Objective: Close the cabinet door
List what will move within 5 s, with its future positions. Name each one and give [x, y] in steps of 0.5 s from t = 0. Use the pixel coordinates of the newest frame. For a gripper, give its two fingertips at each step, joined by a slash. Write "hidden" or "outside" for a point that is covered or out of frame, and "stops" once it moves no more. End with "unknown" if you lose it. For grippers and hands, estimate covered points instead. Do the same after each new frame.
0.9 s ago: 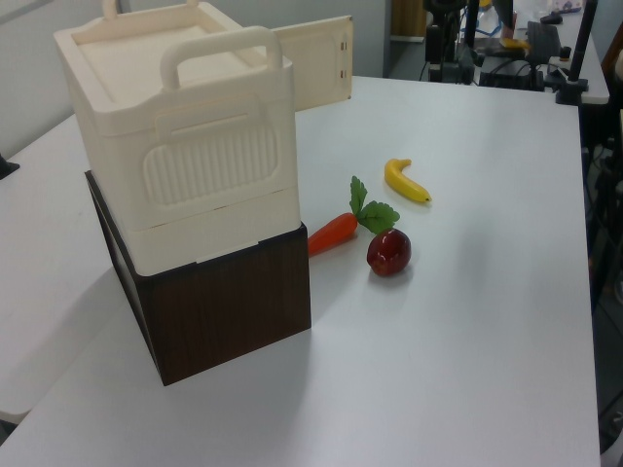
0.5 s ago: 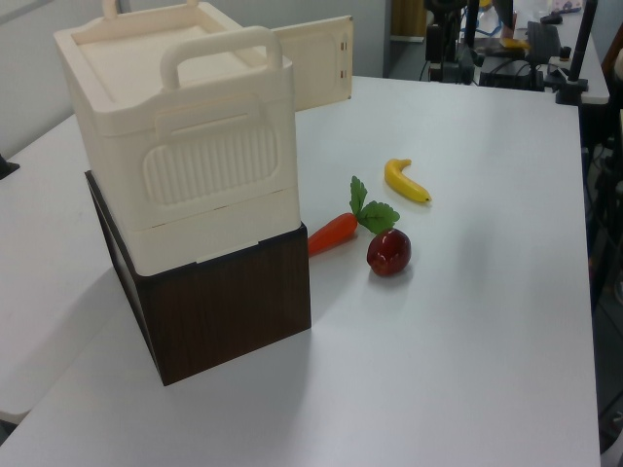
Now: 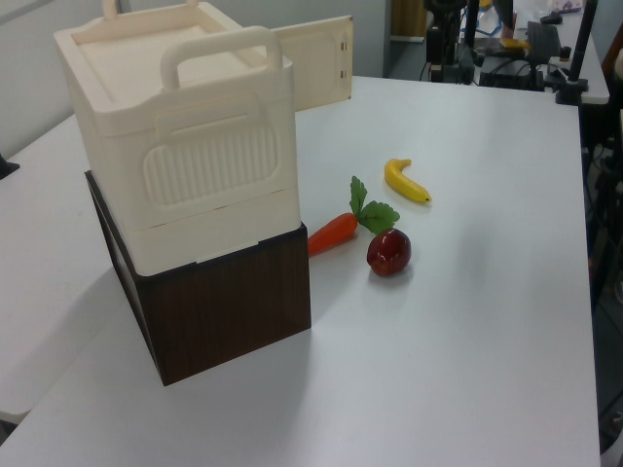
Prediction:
cream cabinet door: [286, 70] [286, 70] [286, 70] [286, 70] [286, 70] [286, 70] [294, 78] [274, 102] hidden hidden hidden
gripper: [449, 66]/[438, 82] [444, 78]/[444, 79] [442, 70]/[441, 70] [394, 12]/[393, 12] outside [316, 21]/[315, 21] [300, 38]/[300, 38] [284, 57]/[284, 57] [283, 62]/[282, 62] [336, 94]/[335, 94] [413, 90]/[413, 90]

